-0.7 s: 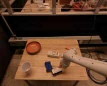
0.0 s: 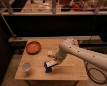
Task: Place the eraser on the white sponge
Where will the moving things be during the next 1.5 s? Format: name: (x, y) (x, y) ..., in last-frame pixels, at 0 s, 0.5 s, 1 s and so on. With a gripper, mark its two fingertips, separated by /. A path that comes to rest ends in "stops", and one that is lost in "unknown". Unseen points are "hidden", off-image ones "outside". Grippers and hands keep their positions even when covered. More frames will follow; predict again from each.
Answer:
white and black eraser: (52, 63) (50, 64) (47, 67) (45, 67)
robot's right gripper: (57, 62)/(57, 61) (55, 62)/(55, 62) (52, 67)/(51, 63) (52, 70)/(48, 60)

